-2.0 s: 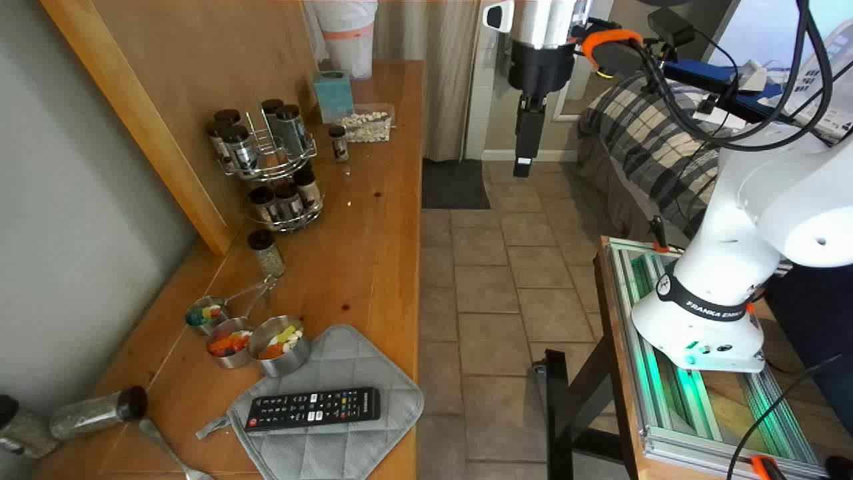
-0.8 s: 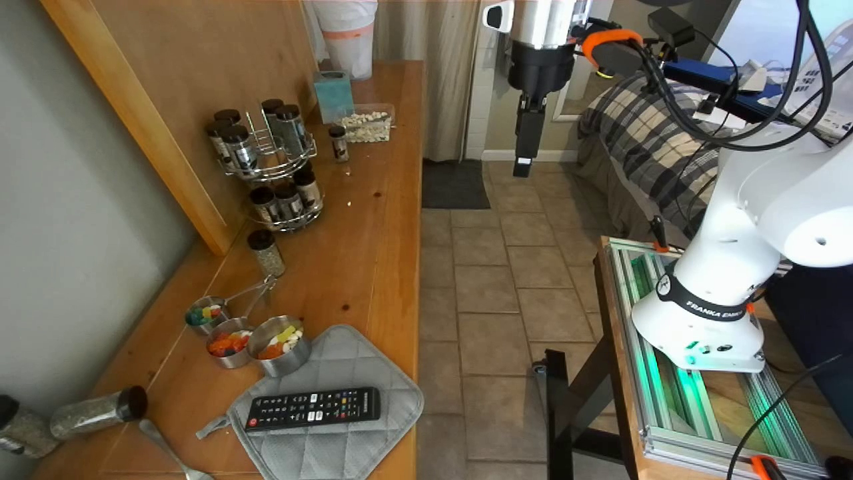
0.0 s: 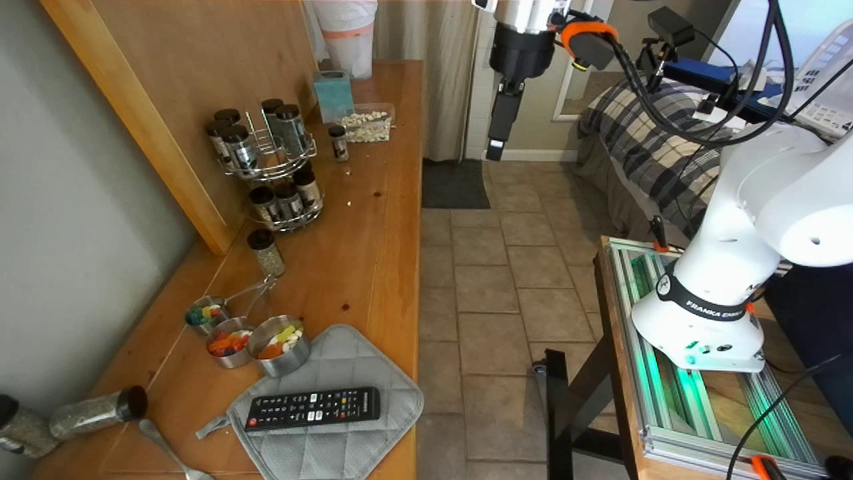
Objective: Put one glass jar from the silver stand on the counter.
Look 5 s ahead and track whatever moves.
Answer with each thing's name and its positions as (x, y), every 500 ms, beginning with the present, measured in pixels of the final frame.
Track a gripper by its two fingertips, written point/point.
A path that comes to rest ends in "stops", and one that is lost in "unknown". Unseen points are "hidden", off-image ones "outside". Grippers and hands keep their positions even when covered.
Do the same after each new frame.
gripper: (501, 134)/(494, 159) (450, 101)/(437, 123) (408, 74)/(399, 97) (409, 75)/(400, 97) (403, 73)/(396, 97) (362, 86)/(361, 111) (336, 98)/(331, 119) (322, 106)/(312, 123) (306, 109)/(291, 127) (301, 113)/(283, 130) (302, 116)/(287, 130)

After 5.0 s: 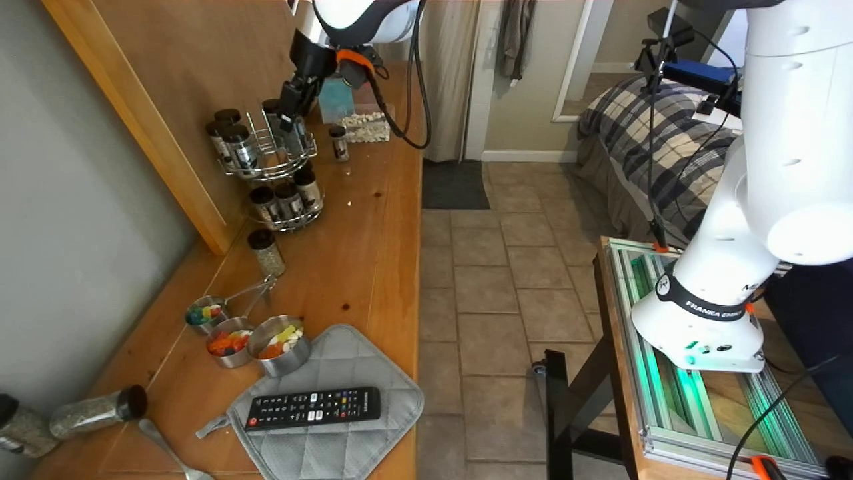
glass spice jar with black lid: (292, 129) (292, 129) (292, 129) (293, 127) (291, 111) (289, 92) (296, 87) (271, 100) (253, 126) (244, 137) (205, 218)
gripper: (302, 116)/(287, 130) (297, 117)/(285, 128) (297, 118)/(287, 128) (297, 116)/(288, 127) (293, 96)/(283, 105) (290, 76)/(282, 87) (296, 72)/(299, 87) (252, 81)/(271, 103) (243, 98)/(267, 120) (241, 102)/(266, 125) (181, 210)/(222, 233)

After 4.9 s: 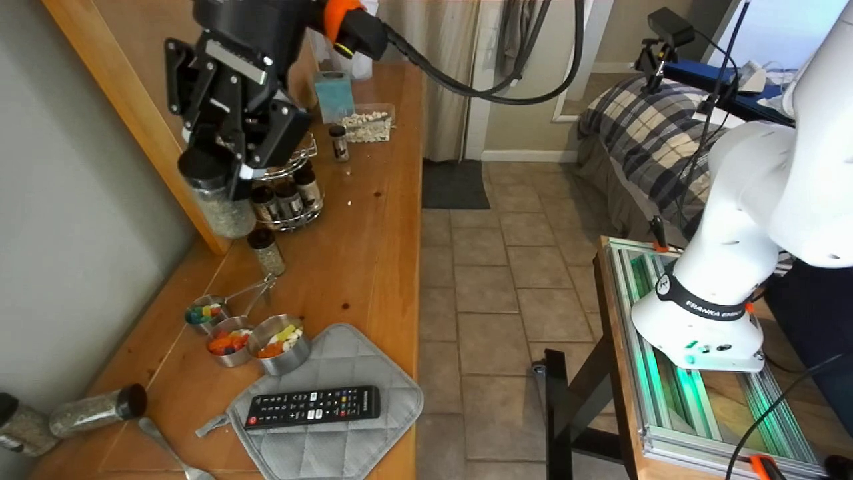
glass spice jar with black lid: (217, 191) (174, 291) (157, 340) (156, 339) (155, 337) (159, 341) (185, 363) (187, 369) (184, 380) (198, 383) (213, 385)
gripper: (199, 175)/(235, 198) (148, 280)/(200, 296) (130, 331)/(188, 340) (126, 329)/(185, 337) (126, 329)/(185, 337) (130, 332)/(189, 340) (161, 355)/(209, 365) (175, 361)/(210, 377) (171, 367)/(199, 386) (193, 380)/(219, 398) (202, 372)/(226, 391)

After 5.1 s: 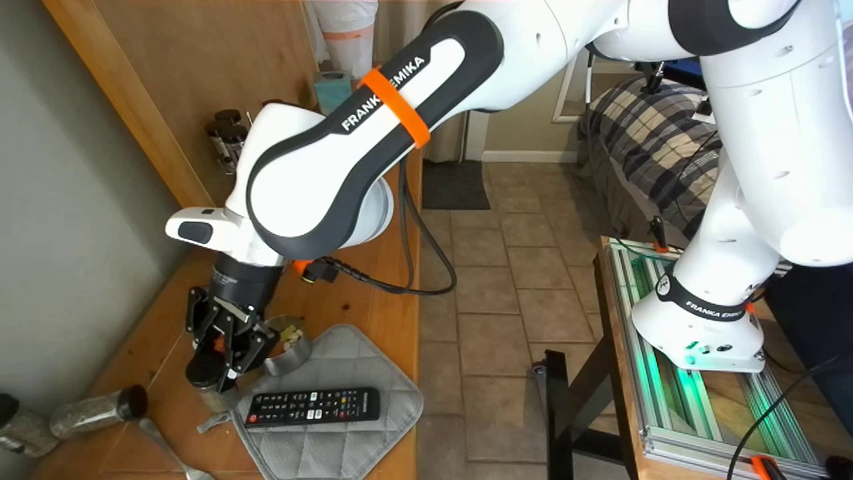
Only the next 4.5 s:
gripper: (202, 369)/(225, 388) (196, 356)/(216, 377) (199, 357)/(219, 377) (200, 355)/(232, 385) (189, 342)/(229, 379) (178, 313)/(226, 347) (223, 265)/(280, 284) (379, 205)/(447, 199) (475, 192)/(548, 176) (477, 193)/(551, 178)

